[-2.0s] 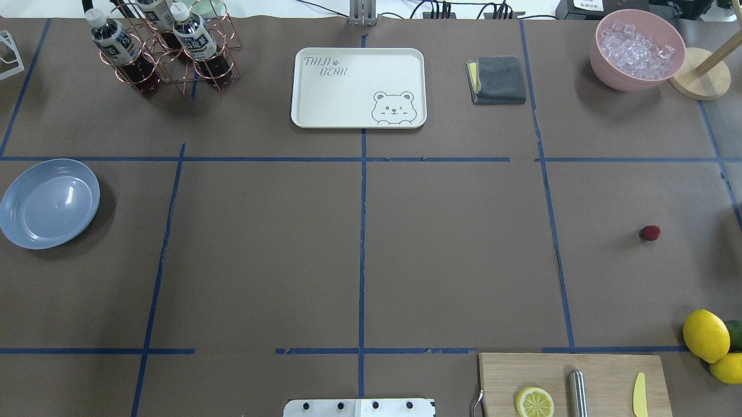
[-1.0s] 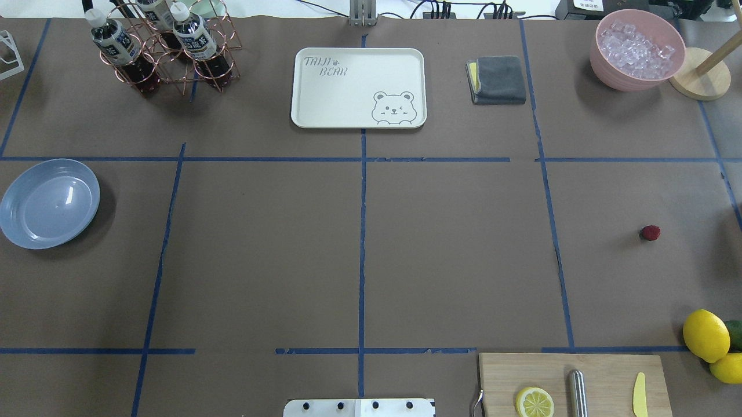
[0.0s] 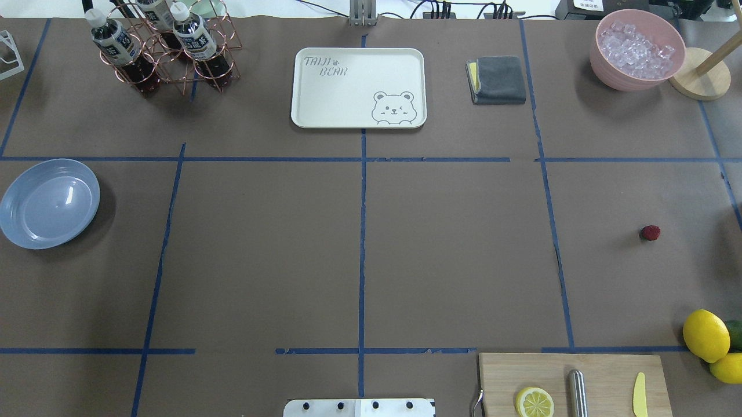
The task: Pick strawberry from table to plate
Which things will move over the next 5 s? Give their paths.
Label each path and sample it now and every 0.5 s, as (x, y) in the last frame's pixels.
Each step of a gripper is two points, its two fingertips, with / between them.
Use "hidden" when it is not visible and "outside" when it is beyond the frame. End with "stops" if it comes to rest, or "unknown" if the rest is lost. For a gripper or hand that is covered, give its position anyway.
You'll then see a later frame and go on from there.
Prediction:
blue plate: (50, 204) (50, 204) (50, 204) (50, 204) (50, 204) (51, 206) (54, 211) (112, 193) (215, 186) (334, 217) (357, 240)
robot's left gripper: outside outside outside outside/(2, 213) outside/(6, 219) (5, 219)/(19, 221) (24, 214)/(27, 214) (73, 191)/(75, 191) (230, 197)/(232, 197) (303, 229)/(305, 229) (312, 240)/(314, 240)

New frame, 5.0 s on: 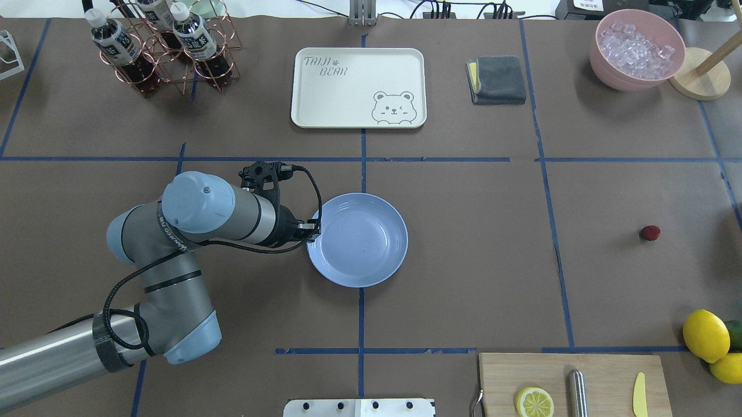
robot's left gripper: (311, 240)/(313, 240) (315, 245)/(318, 245) (305, 244)/(326, 243) (232, 197)/(271, 204) (54, 103)/(95, 129) outside outside stops
robot's right gripper: outside outside outside outside outside (665, 173)/(708, 163) (615, 202)/(658, 193) (637, 230)/(677, 219) (644, 237)/(681, 227) (638, 236)/(672, 227) (636, 236)/(666, 228)

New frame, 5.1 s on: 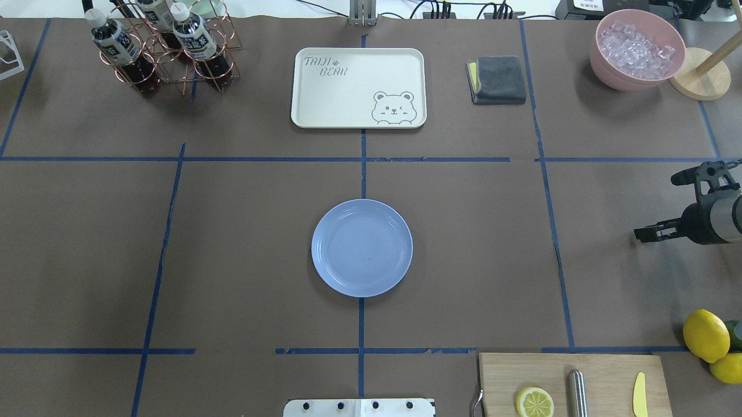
red strawberry: hidden hidden hidden (492, 206) hidden hidden hidden hidden (364, 250) stops
robot's right gripper: (636, 235)/(664, 227) (638, 232)/(652, 228) (586, 209)/(600, 206) (486, 198)/(502, 197) (391, 214)/(407, 215) (356, 236)/(371, 237) (354, 247)/(369, 248) (352, 247)/(372, 248) (359, 209)/(403, 210) (483, 141)/(528, 131) (662, 131)/(705, 113)

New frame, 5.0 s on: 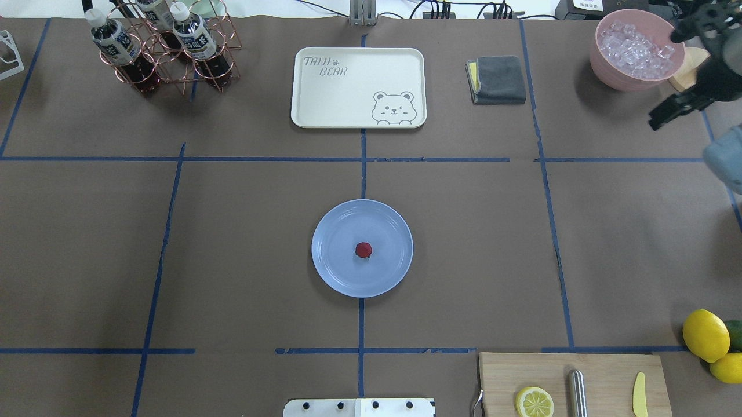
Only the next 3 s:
robot's right gripper: (651, 129)/(693, 111) outside outside outside stops

